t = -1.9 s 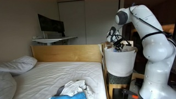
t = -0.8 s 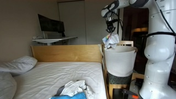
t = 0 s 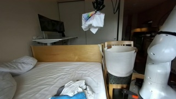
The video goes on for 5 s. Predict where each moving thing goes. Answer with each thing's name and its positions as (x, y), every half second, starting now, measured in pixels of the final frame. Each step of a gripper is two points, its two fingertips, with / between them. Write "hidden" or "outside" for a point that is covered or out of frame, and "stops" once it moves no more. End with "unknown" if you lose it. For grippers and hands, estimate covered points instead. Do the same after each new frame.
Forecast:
white garment with rainbow print: (93, 21) (91, 47) (89, 73) (87, 97) stops
gripper: (97, 15)/(96, 15) (93, 8)/(92, 8) outside outside (102, 13)/(93, 10) (113, 26)/(105, 26) (119, 38)/(112, 39) (121, 42)/(115, 44) (122, 46)/(116, 48) (123, 54)/(117, 57) (122, 58)/(116, 61)

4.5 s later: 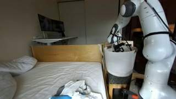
plain white shirt: hidden hidden hidden hidden hidden (114, 51) (108, 43) (104, 39) (105, 42) (111, 45) (108, 46)
gripper: (123, 55)/(117, 57) (122, 58)/(116, 60) (122, 58)/(118, 59) (121, 57)/(121, 57) (118, 52)/(118, 52) (111, 47)/(111, 47) (106, 36)/(105, 36) (102, 31)/(102, 31) (110, 34)/(109, 34) (113, 37)/(112, 37) (107, 39)/(106, 39)

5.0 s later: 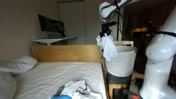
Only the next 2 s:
plain white shirt: (108, 46) (85, 50) (75, 58) (73, 74) (70, 90)
gripper: (107, 39)/(106, 39) (87, 38)/(86, 38) (75, 44)/(74, 44) (70, 39)/(63, 39) (77, 30)/(67, 28)

